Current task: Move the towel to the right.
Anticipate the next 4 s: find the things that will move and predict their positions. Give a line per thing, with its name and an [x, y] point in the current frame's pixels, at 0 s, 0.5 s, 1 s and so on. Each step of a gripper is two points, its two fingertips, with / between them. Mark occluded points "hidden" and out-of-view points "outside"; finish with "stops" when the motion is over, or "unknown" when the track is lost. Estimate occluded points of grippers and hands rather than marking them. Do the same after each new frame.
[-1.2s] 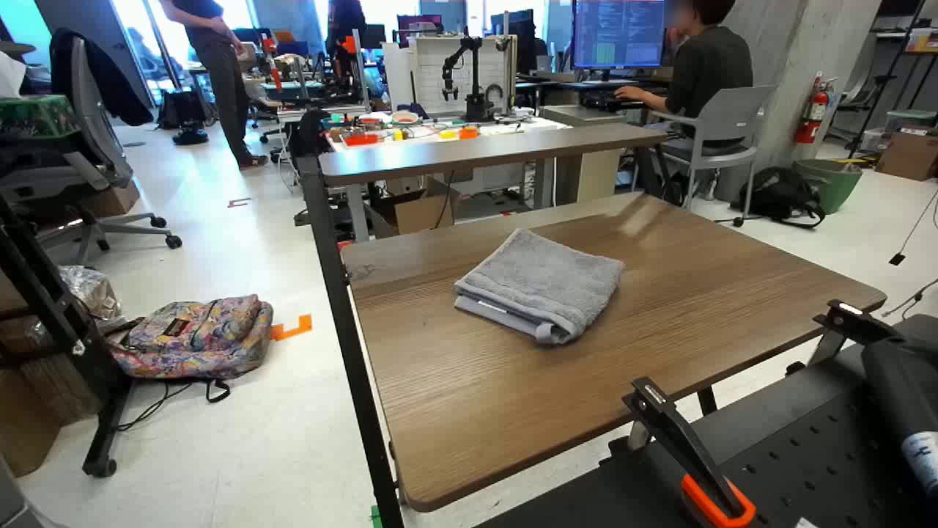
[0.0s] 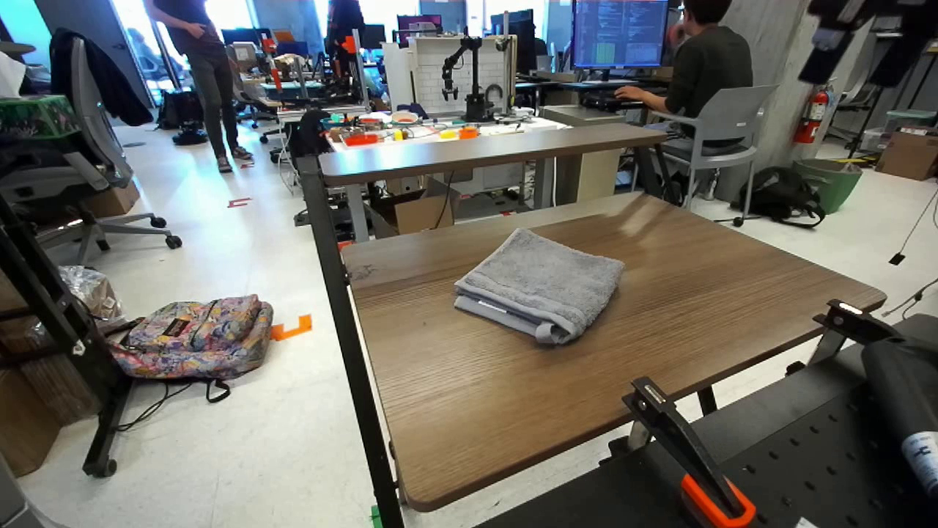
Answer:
folded gray towel: [539, 285] [539, 285] [540, 285] [541, 285] [554, 277] [602, 263] [659, 250] [688, 242] [689, 241]
gripper: [877, 86]/[813, 85] [732, 174]/[664, 187] [634, 238]/[565, 254] [592, 279]/[527, 296] [598, 284]/[535, 300] [642, 271]/[582, 284] [708, 263]/[648, 274] [732, 246]/[672, 254] [708, 206]/[648, 214]

